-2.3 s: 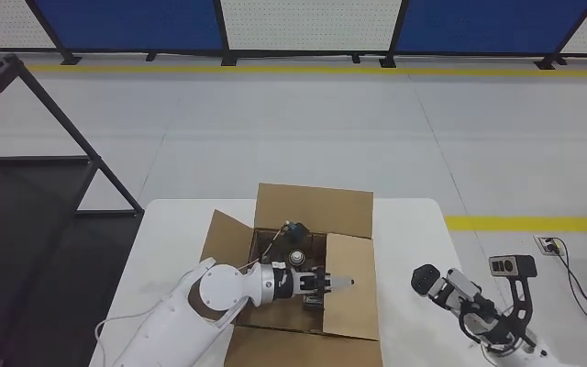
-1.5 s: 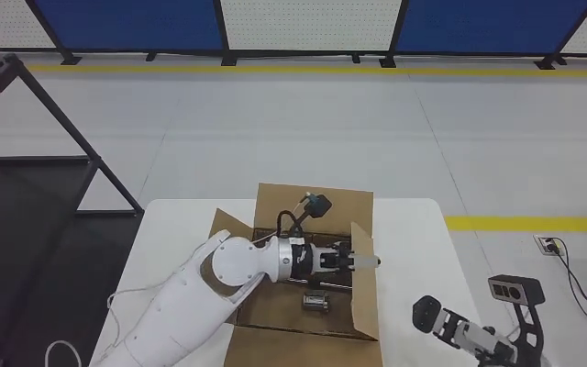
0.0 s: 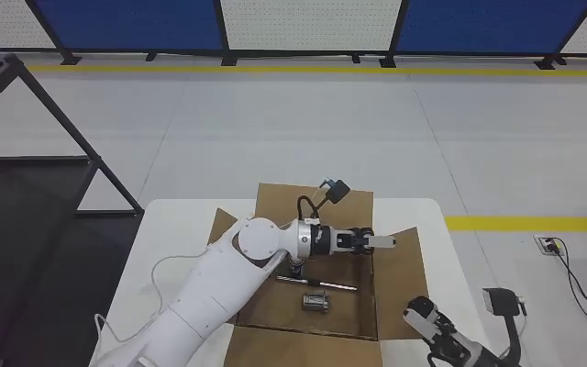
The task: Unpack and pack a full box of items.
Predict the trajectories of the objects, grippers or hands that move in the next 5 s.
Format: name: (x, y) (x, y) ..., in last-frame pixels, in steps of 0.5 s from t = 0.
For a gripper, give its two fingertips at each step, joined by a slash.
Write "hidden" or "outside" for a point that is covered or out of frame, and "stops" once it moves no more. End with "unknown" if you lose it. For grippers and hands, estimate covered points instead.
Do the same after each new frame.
robot's left gripper: (372, 241)/(394, 242) (316, 253)/(324, 268) (281, 254)/(272, 266) (281, 254)/(273, 266) (281, 254)/(273, 266) (281, 255)/(273, 266) (280, 256)/(273, 269) (273, 249)/(264, 273) (263, 236)/(245, 263) (182, 223)/(136, 255) (158, 231)/(92, 262)
robot's right gripper: (407, 315)/(411, 304) (404, 280)/(405, 283) (405, 264)/(407, 277) (407, 260)/(409, 277) (403, 263)/(411, 286) (390, 271)/(400, 294) (394, 270)/(399, 288) (403, 283)/(389, 279) (389, 297)/(376, 281) (311, 293)/(340, 272) (301, 268)/(344, 259)

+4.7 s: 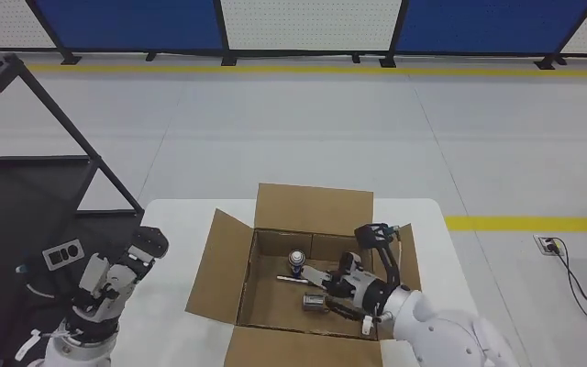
silver cylindrical metal part: (316, 301) (316, 301) (316, 301) (316, 301) (316, 301) (316, 301) (316, 301) (317, 298) (317, 287) (325, 270) (343, 252)
robot's left gripper: (159, 230)/(97, 260) (158, 231)/(92, 261) (137, 229)/(60, 257) (138, 229)/(64, 256) (140, 228)/(67, 253) (141, 227)/(69, 251) (144, 227)/(72, 251) (143, 226)/(72, 251) (146, 226)/(76, 249) (157, 225)/(91, 247) (202, 230)/(155, 252)
robot's right gripper: (300, 271)/(343, 262) (299, 272)/(342, 262) (288, 298)/(342, 286) (291, 301)/(344, 289) (291, 300)/(342, 289) (298, 298)/(336, 290) (313, 295)/(334, 292) (323, 295)/(327, 295) (323, 280)/(327, 279) (326, 273)/(330, 272) (318, 267)/(323, 266)

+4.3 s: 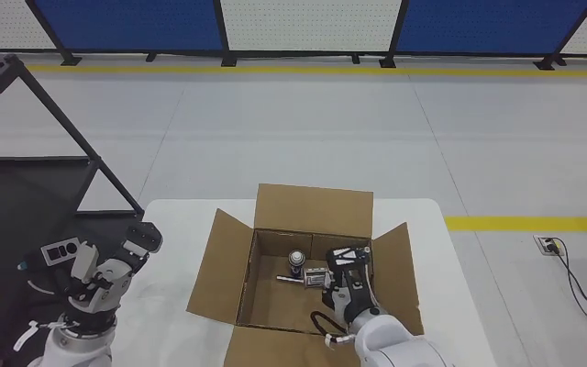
silver cylindrical metal part: (317, 277) (336, 259) (355, 241) (376, 227) (407, 231) (438, 234) (464, 239) (468, 253) (472, 266) (463, 279) (454, 288)
robot's left gripper: (153, 224)/(85, 247) (190, 229)/(141, 253) (178, 226)/(124, 248) (122, 226)/(60, 246) stops
robot's right gripper: (326, 273)/(331, 272) (325, 274)/(329, 273) (335, 253)/(340, 251) (393, 230)/(399, 228) (386, 232)/(392, 230) (427, 229)/(434, 226) (480, 253)/(487, 251) (489, 266)/(491, 265) (482, 270)/(484, 270) (479, 288)/(481, 288) (454, 295)/(455, 295)

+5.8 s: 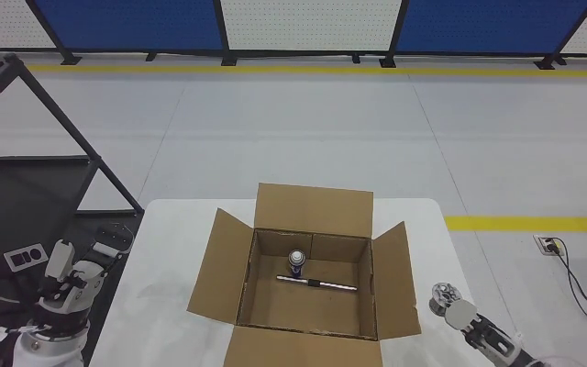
silver cylindrical metal part: (445, 299) (441, 300) (444, 301) (437, 304) (435, 303) (435, 303) (432, 306) (430, 306) (431, 307) (435, 310) (437, 312)
robot's right gripper: (445, 307)/(446, 306) (444, 306)/(444, 305) (446, 307)/(447, 307) (435, 308)/(436, 307) (438, 311)/(438, 310) (436, 306)/(436, 306) (433, 312)/(433, 312) (431, 312)/(431, 312) (433, 316)/(434, 312) (439, 318)/(440, 313) (441, 326)/(442, 319)

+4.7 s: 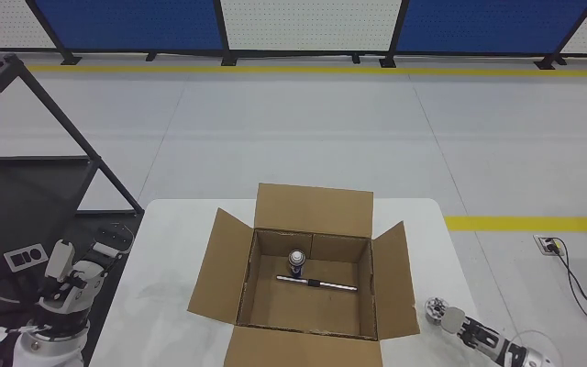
robot's left gripper: (123, 226)/(60, 246) (123, 226)/(60, 246) (123, 226)/(60, 246) (123, 226)/(60, 246) (123, 226)/(60, 246) (123, 226)/(60, 246) (123, 226)/(60, 246) (108, 230)/(47, 253) (101, 243)/(40, 267) (100, 240)/(39, 261) (111, 239)/(57, 258)
robot's right gripper: (441, 320)/(443, 315) (443, 330)/(444, 320) (485, 323)/(499, 314) (501, 303)/(552, 282) (494, 312)/(574, 287) (457, 277)/(534, 216) (451, 281)/(527, 216) (383, 293)/(426, 206) (331, 266)/(362, 191) (310, 284)/(340, 207) (281, 286)/(317, 228)

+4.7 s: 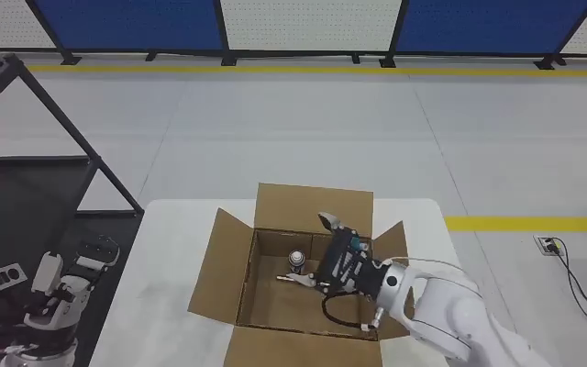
blue spray can: (296, 263) (296, 263) (296, 263) (296, 263) (296, 263) (293, 263) (288, 260) (301, 253) (320, 251) (377, 250) (460, 248)
robot's left gripper: (106, 238)/(49, 258) (115, 238)/(63, 257) (117, 238)/(65, 255) (115, 237)/(64, 253) (119, 238)/(70, 256) (117, 239)/(69, 257) (120, 238)/(73, 256) (132, 236)/(90, 254) (137, 235)/(97, 253) stops
robot's right gripper: (286, 281)/(322, 213) (278, 293)/(315, 241) (280, 294)/(318, 247) (272, 280)/(313, 248) (270, 282)/(312, 252) (275, 273)/(303, 255) (277, 262)/(291, 253) (281, 263)/(296, 250) (313, 260)/(331, 247) (318, 259)/(336, 246) (440, 245)/(457, 235)

